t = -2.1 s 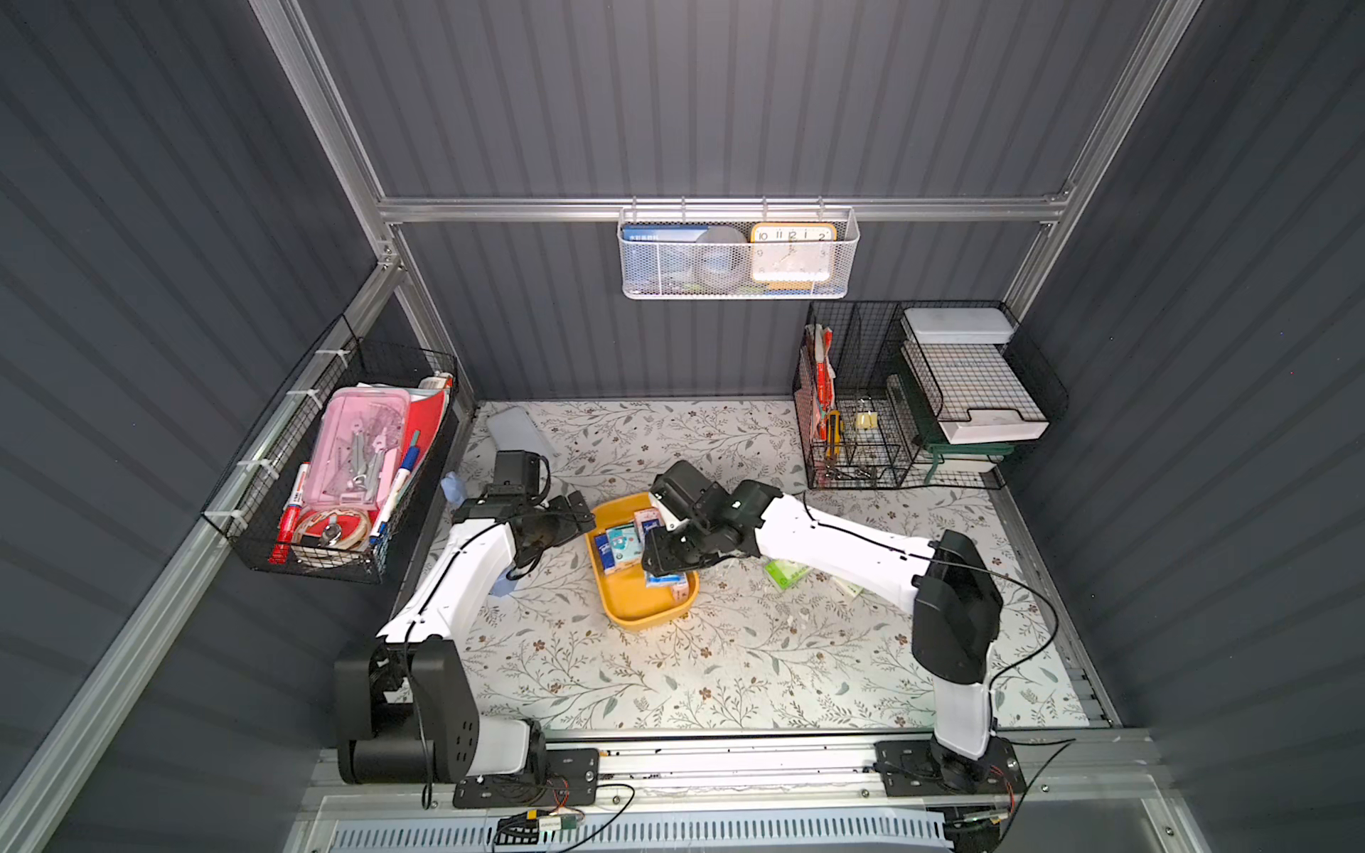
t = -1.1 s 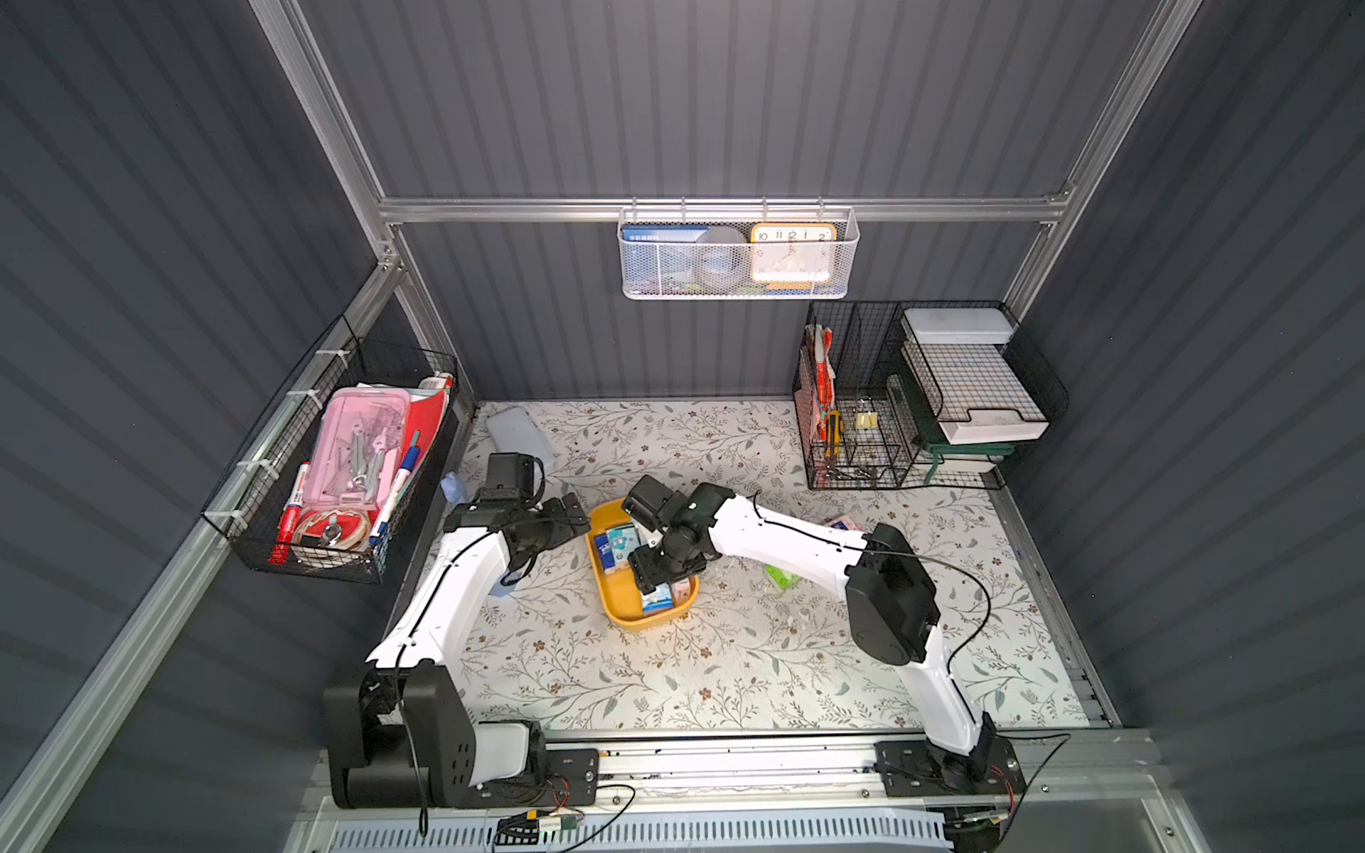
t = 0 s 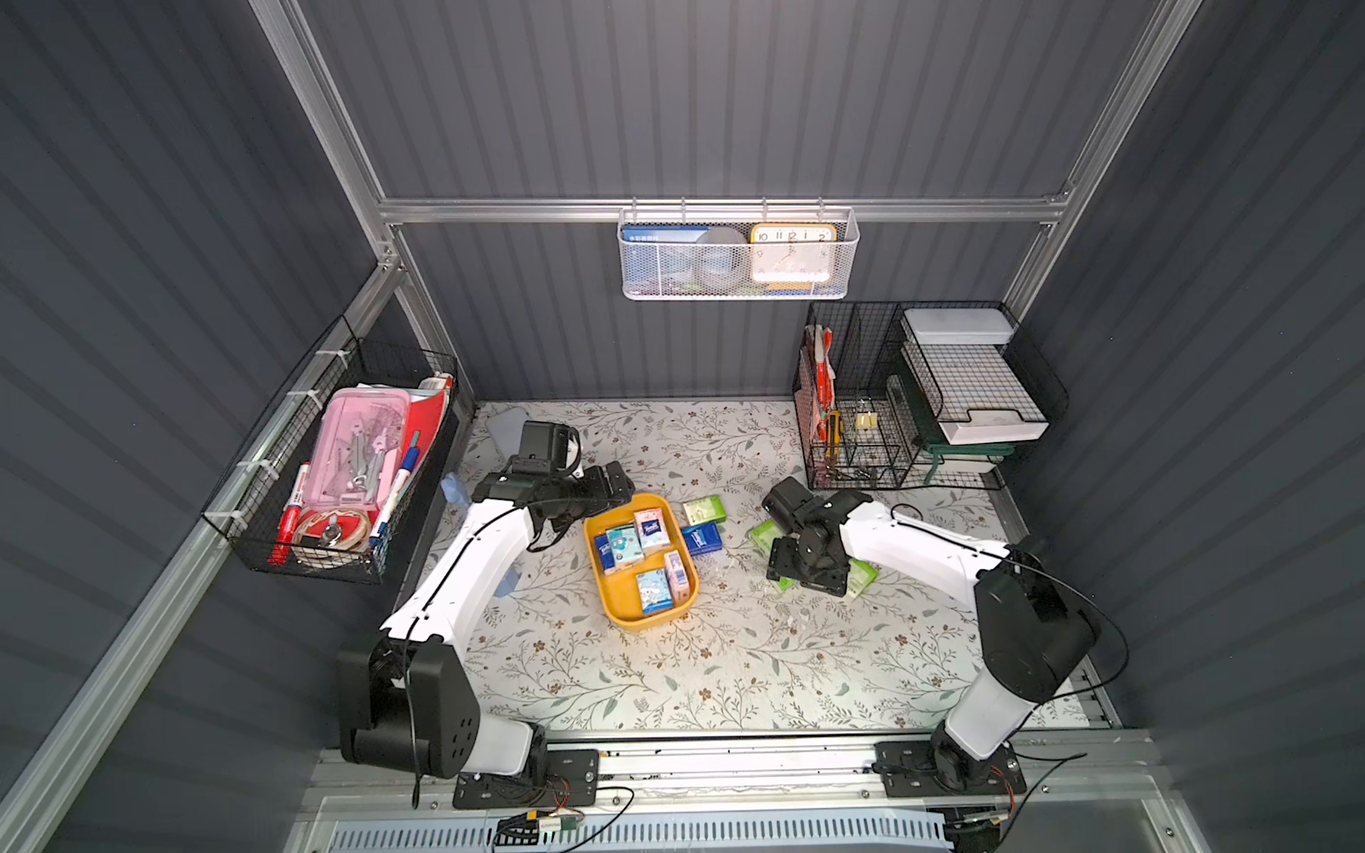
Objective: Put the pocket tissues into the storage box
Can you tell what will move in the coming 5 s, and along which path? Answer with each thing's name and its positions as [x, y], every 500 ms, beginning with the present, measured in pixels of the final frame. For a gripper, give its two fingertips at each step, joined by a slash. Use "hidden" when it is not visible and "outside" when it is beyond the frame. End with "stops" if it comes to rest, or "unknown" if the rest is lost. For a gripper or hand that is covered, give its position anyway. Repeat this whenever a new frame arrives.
green tissue pack: [785, 572] [785, 572] [785, 572] [785, 573] [781, 569] hidden [657, 584] stops
robot's left gripper: [586, 508]/[633, 487] [588, 512]/[634, 492] [589, 512]/[635, 493] [587, 512]/[634, 493] [585, 504]/[632, 485] [553, 524]/[598, 498] [552, 524]/[597, 498] [551, 524]/[596, 498] [557, 512]/[601, 487] [582, 510]/[627, 488] [581, 506]/[626, 484]
robot's right gripper: [777, 573]/[820, 582] [765, 554]/[802, 577] [762, 558]/[796, 582] [766, 560]/[787, 575] [733, 548]/[755, 556] [642, 561]/[664, 557] [639, 582]/[661, 571] [642, 587]/[674, 568] [681, 535]/[715, 524] [739, 534]/[775, 522] [749, 540]/[783, 523]

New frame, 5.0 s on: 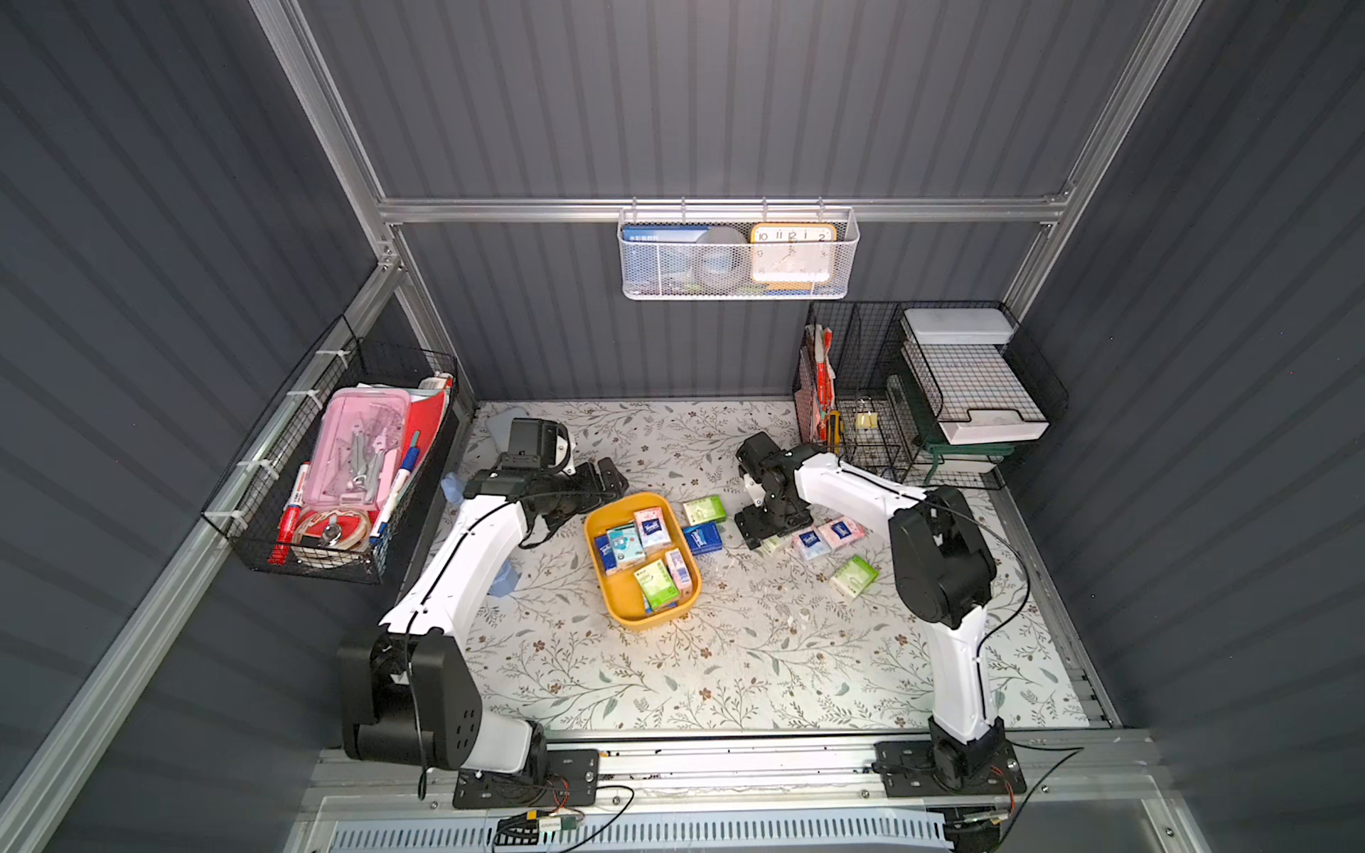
green tissue pack: [766, 537] [766, 537] [762, 530] [729, 533] [678, 560] [627, 586] stops
robot's left gripper: [581, 506]/[627, 484] [581, 506]/[626, 483] [579, 507]/[624, 485] [573, 516]/[619, 493] [546, 522]/[591, 495] [545, 524]/[590, 496] [546, 524]/[591, 496] [547, 522]/[592, 494] [584, 502]/[630, 481] [590, 500]/[635, 480] [603, 507]/[648, 487]
robot's right gripper: [748, 541]/[783, 524] [750, 544]/[783, 527] [753, 542]/[774, 532] [713, 536]/[735, 529] [637, 562]/[659, 553] [606, 581]/[629, 570] [603, 581]/[634, 568] [611, 573]/[642, 560] [720, 523]/[754, 522] [789, 536]/[824, 533] [796, 542]/[830, 537]

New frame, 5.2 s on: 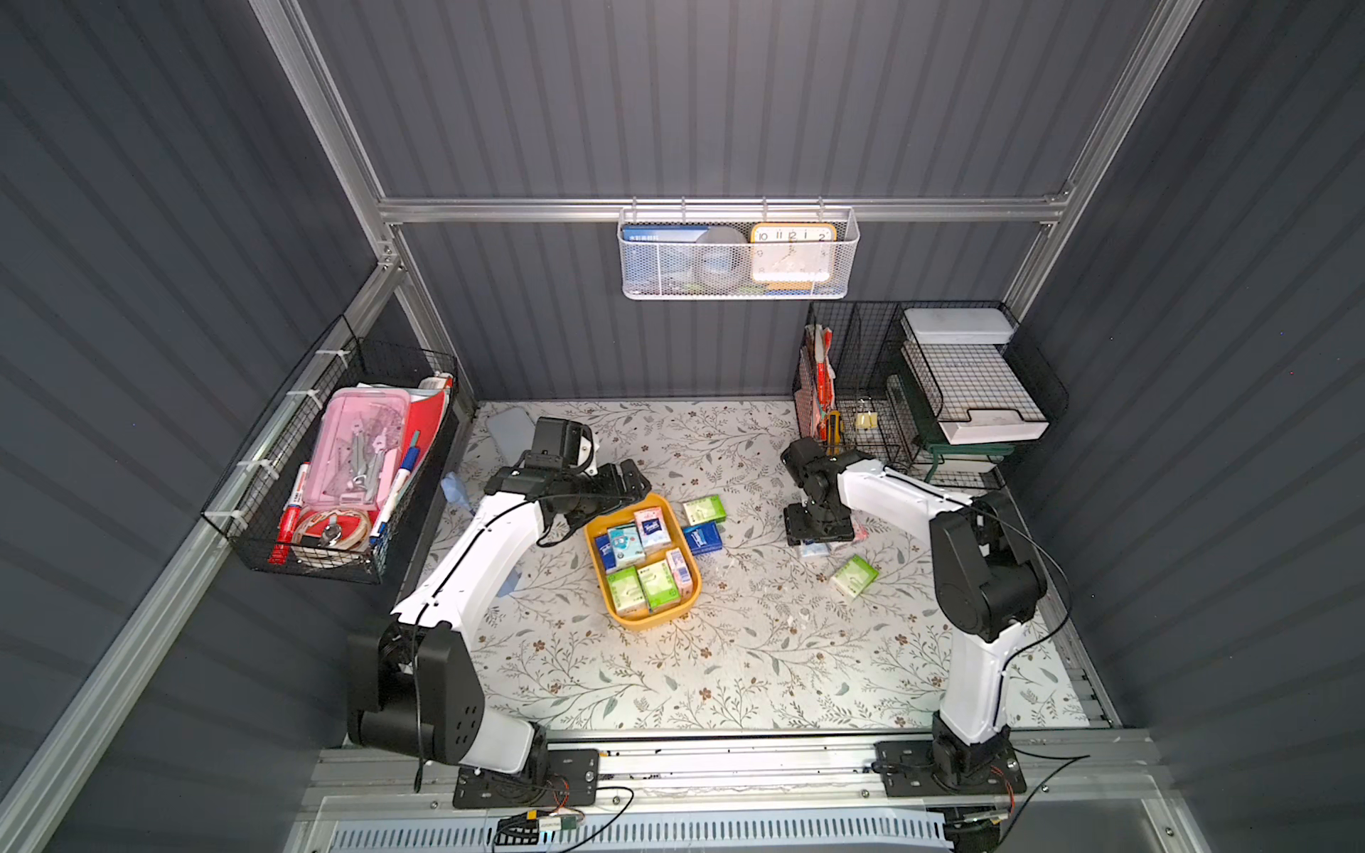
pale pink tissue pack: [811, 542] [811, 542] [806, 540] [736, 548] [673, 558] [639, 574] [626, 581] stops
robot's left gripper: [604, 508]/[649, 487] [602, 508]/[647, 487] [596, 510]/[643, 490] [581, 518]/[629, 497] [548, 531]/[592, 502] [543, 527]/[588, 499] [542, 529]/[588, 500] [542, 528]/[588, 500] [559, 506]/[604, 481] [595, 499]/[641, 481] [589, 498]/[636, 480]
robot's right gripper: [795, 539]/[829, 534] [788, 538]/[820, 534] [790, 537]/[811, 535] [746, 532]/[766, 529] [644, 555]/[663, 549] [617, 568]/[636, 562] [605, 572]/[634, 562] [610, 561]/[643, 549] [732, 509]/[769, 510] [848, 551]/[897, 568] [839, 557]/[883, 579]

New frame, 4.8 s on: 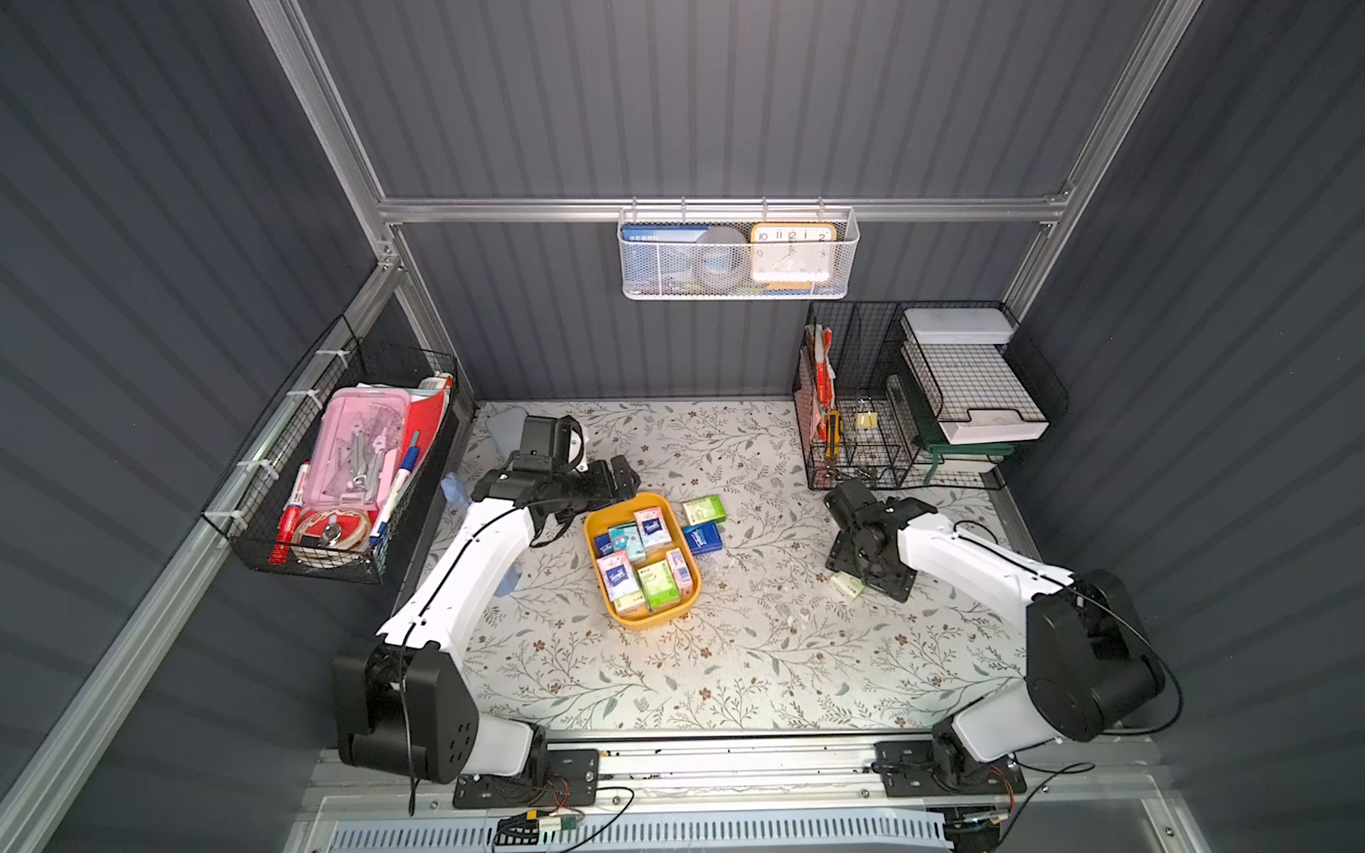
green tissue pack: [853, 576] hidden hidden hidden hidden hidden [660, 546] stops
robot's left gripper: [591, 499]/[638, 481] [587, 498]/[635, 481] [585, 500]/[633, 483] [584, 502]/[633, 485] [556, 525]/[601, 498] [548, 540]/[594, 513] [542, 542]/[589, 515] [544, 519]/[592, 496] [588, 506]/[635, 488] stops
robot's right gripper: [844, 564]/[891, 584] [832, 565]/[873, 588] [832, 567]/[857, 584] [826, 551]/[845, 561] [715, 515]/[734, 515] [642, 533]/[662, 526] [640, 548]/[669, 535] [659, 521]/[694, 509] [777, 516]/[814, 515] [817, 506]/[853, 508] [817, 504]/[852, 506]

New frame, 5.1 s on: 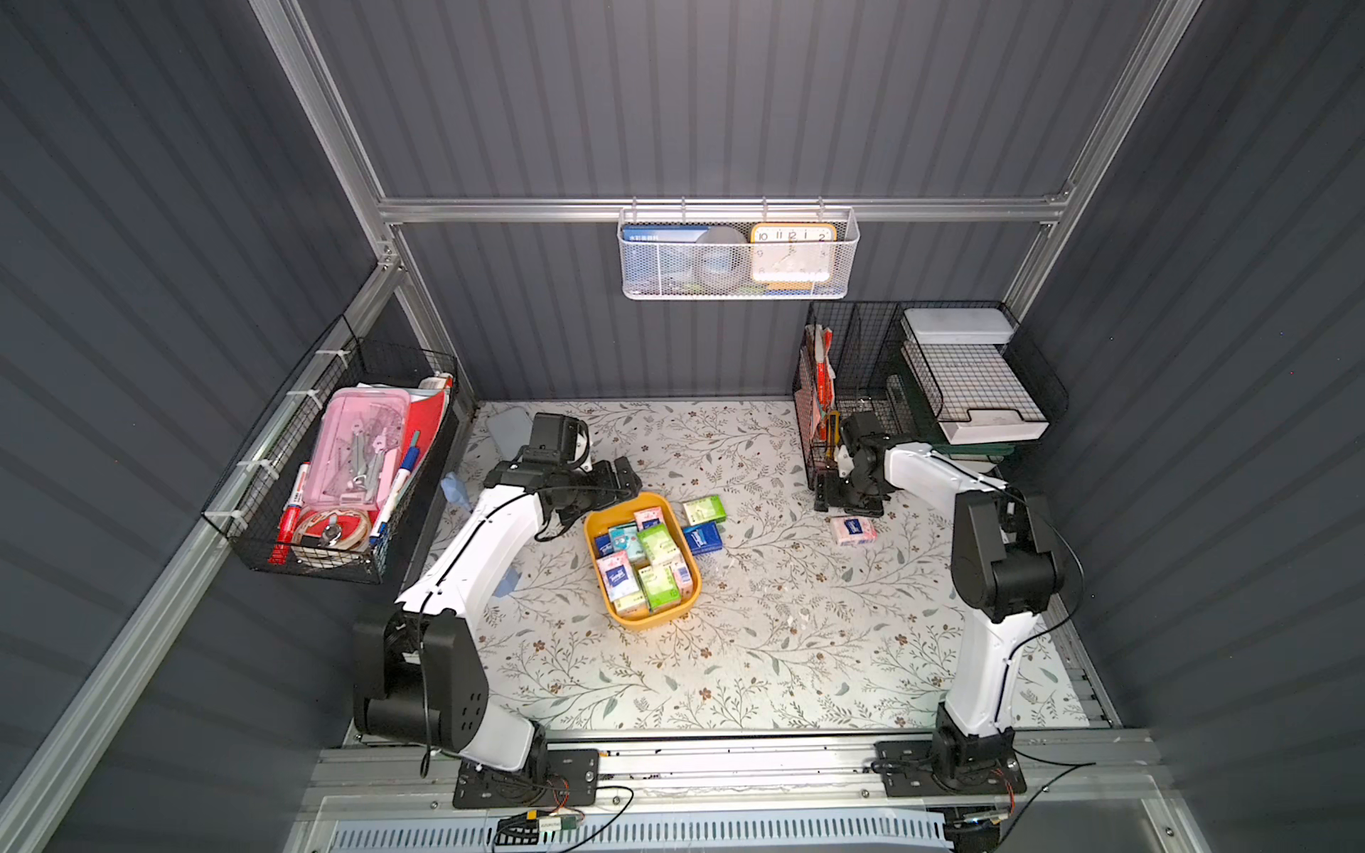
pink tissue pack: [853, 529] [836, 569] [845, 580] [834, 597] [826, 583] hidden hidden [636, 532] [631, 544] stops
robot's left gripper: [594, 503]/[640, 484] [594, 503]/[640, 483] [592, 504]/[638, 485] [591, 503]/[637, 484] [588, 499]/[635, 480] [575, 508]/[623, 488] [543, 536]/[588, 508] [538, 535]/[583, 505] [538, 534]/[583, 505] [539, 531]/[585, 503] [552, 523]/[596, 496]
robot's right gripper: [817, 506]/[852, 508] [783, 545]/[819, 547] [806, 555]/[847, 559] [804, 587]/[846, 591] [817, 595]/[839, 595] [747, 540]/[769, 537] [645, 518]/[666, 512] [606, 535]/[626, 528] [611, 546]/[639, 534] [618, 534]/[652, 520] [670, 480]/[703, 476]

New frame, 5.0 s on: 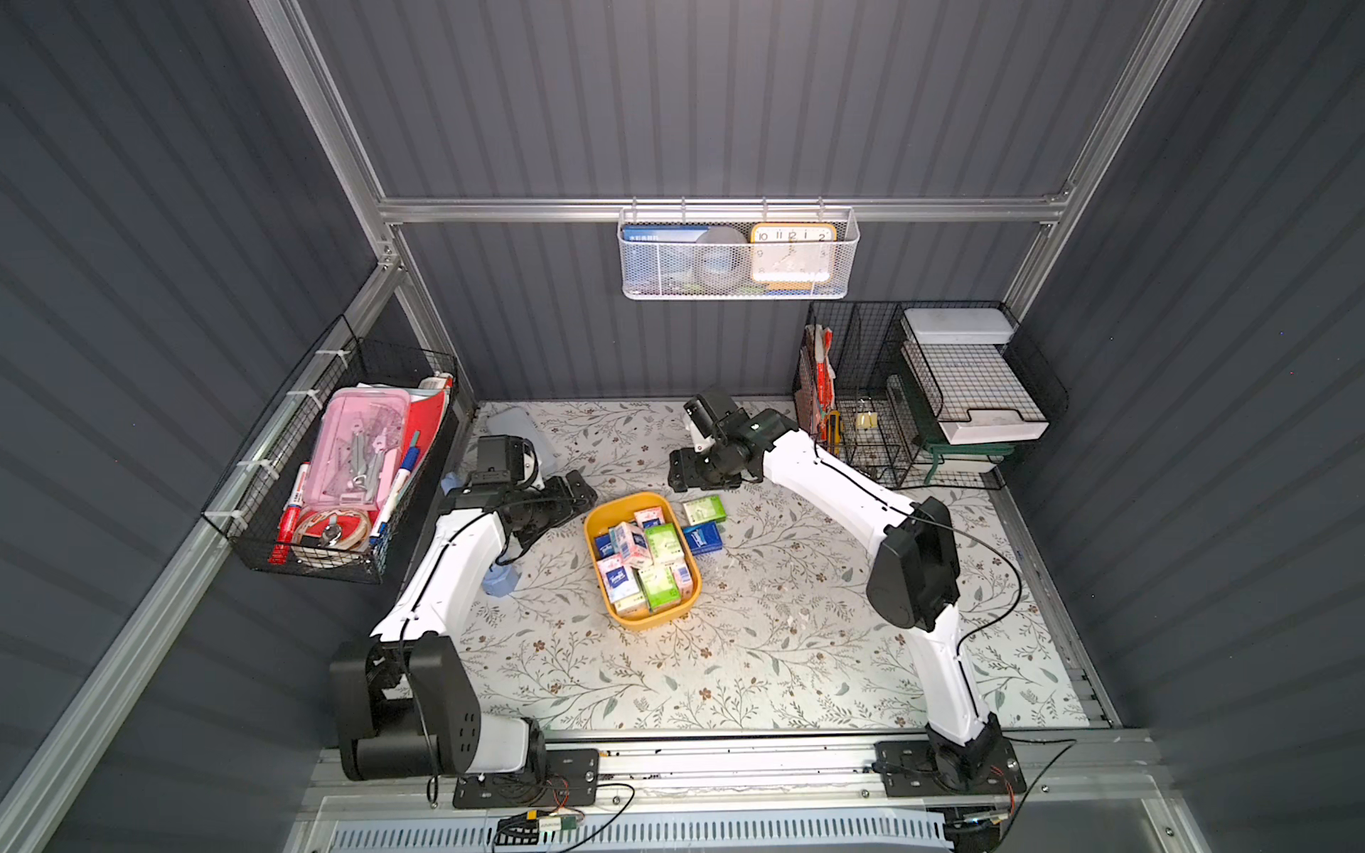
green tissue pack: [704, 510] [705, 510] [711, 522] [724, 554] [731, 557] [741, 551] [744, 550] [741, 548] [747, 548] [708, 542] [657, 569]
dark blue tissue pack: [702, 537] [702, 537] [703, 546] [708, 570] [708, 568] stops
robot's right gripper: [670, 480]/[703, 476] [667, 491]/[696, 490] [676, 498]/[704, 497] [697, 545]/[737, 543] [704, 551]/[747, 544] [717, 540]/[751, 538] [727, 539]/[763, 537] [725, 547]/[758, 543] [737, 548]/[753, 546] [698, 543]/[715, 538] [640, 573]/[657, 567]

